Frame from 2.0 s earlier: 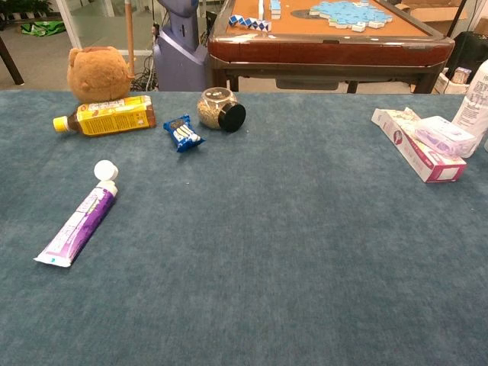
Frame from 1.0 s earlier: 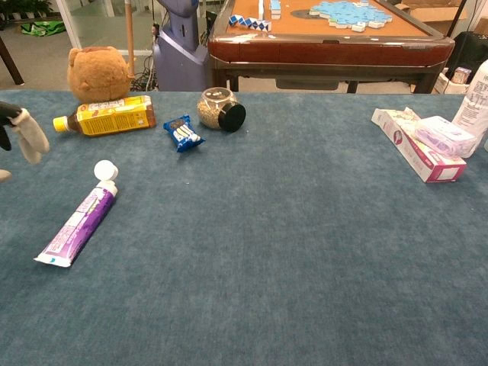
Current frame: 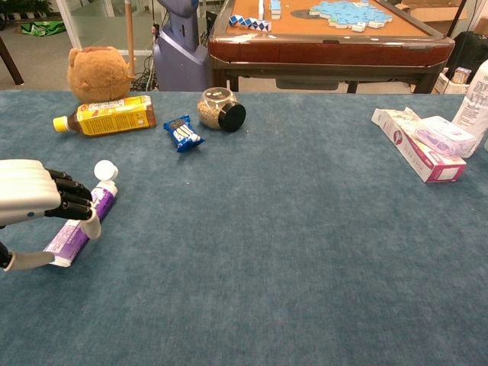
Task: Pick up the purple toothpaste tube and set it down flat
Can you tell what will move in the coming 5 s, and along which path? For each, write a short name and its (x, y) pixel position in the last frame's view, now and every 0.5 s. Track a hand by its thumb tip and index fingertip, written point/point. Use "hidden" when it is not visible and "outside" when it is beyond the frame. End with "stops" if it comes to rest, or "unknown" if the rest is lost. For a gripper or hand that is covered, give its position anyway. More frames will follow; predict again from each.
purple toothpaste tube: (79, 222) (79, 222) (65, 215) (60, 211) (59, 210) (61, 212) (64, 216) (65, 217) (65, 216) (65, 213) (77, 196)
left robot hand: (52, 258)/(95, 236) (49, 258)/(91, 239) (18, 249)/(62, 232) (3, 222)/(37, 204) (25, 203)/(41, 183) (63, 203)/(68, 188) (74, 220)/(92, 198) (53, 235)/(88, 197) (54, 230)/(78, 201) (58, 224)/(74, 202) (72, 205)/(83, 185)

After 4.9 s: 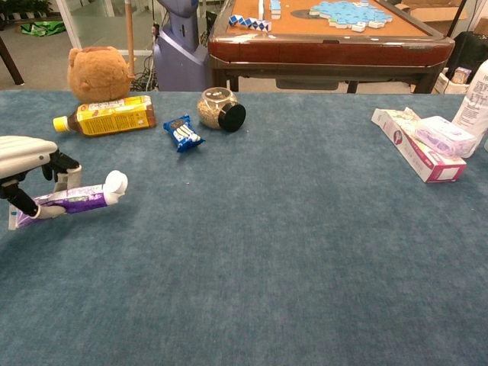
purple toothpaste tube: (69, 201) (112, 175) (162, 148) (181, 142) (191, 134) (188, 131) (180, 127) (172, 114) (169, 116) (190, 111) (198, 104)
left robot hand: (63, 210)/(75, 191) (106, 185)/(118, 162) (155, 159)/(166, 133) (173, 154)/(184, 127) (183, 146)/(193, 119) (181, 142)/(191, 116) (170, 137)/(178, 111) (162, 124)/(169, 98) (156, 129)/(162, 99) (178, 127)/(183, 95) (186, 118)/(191, 88)
right robot hand: outside outside (448, 108)/(408, 0) (347, 131)/(283, 31) (304, 150)/(246, 59) (291, 162)/(239, 80) (302, 162)/(257, 88) (287, 172)/(246, 98) (281, 100)/(245, 26) (227, 57)/(201, 0) (190, 49)/(175, 0)

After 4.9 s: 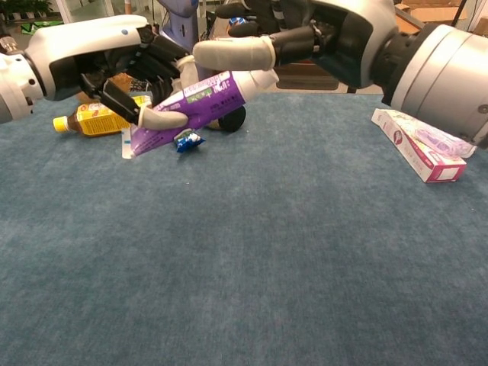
purple toothpaste tube: (197, 105) (199, 98) (194, 94) (190, 94) (189, 90) (181, 87) (159, 122) (142, 172) (140, 203) (143, 207) (143, 207)
left robot hand: (186, 120)/(191, 89) (188, 113)/(192, 83) (181, 108)/(186, 78) (181, 106)/(184, 76) (180, 101)/(182, 73) (172, 98)/(174, 69) (153, 130)/(158, 105) (136, 174)/(148, 157) (126, 194)/(149, 181) (63, 168)/(98, 142) outside
right robot hand: (196, 53)/(179, 0) (169, 37)/(160, 0) (161, 31)/(152, 0) (152, 17)/(147, 0) (145, 14)/(143, 0) (171, 7)/(164, 0) outside outside (360, 21)/(334, 0) (411, 75)/(384, 0) outside

